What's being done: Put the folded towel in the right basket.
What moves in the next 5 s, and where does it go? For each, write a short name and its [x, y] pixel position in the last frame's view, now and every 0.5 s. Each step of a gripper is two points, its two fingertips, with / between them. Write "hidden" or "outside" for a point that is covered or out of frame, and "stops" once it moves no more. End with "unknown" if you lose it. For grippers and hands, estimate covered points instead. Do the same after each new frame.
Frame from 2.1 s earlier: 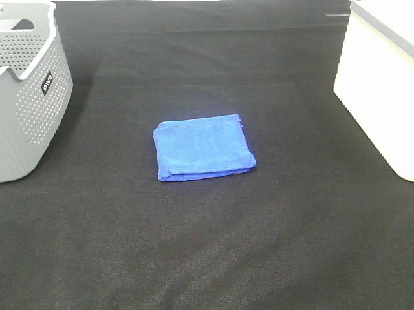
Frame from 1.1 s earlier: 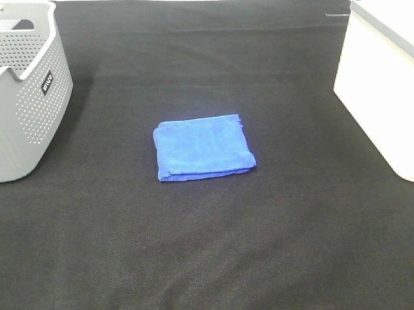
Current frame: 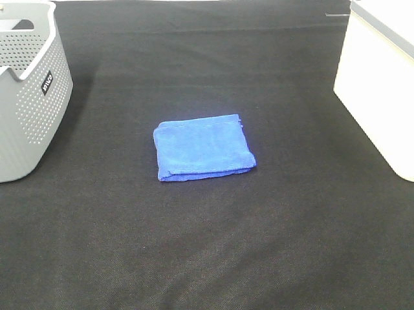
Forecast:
black robot gripper: outside outside outside outside outside [321, 45]/[381, 70] [232, 86]/[280, 101] [228, 105]/[271, 121] [224, 124]/[262, 141] [203, 149]/[211, 152] [202, 153]/[208, 155]

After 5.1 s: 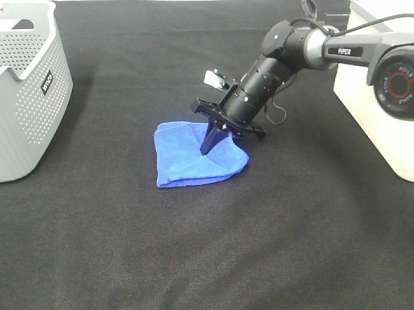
folded blue towel: [199, 154] [240, 83] [281, 12] hidden hidden hidden hidden hidden hidden hidden hidden

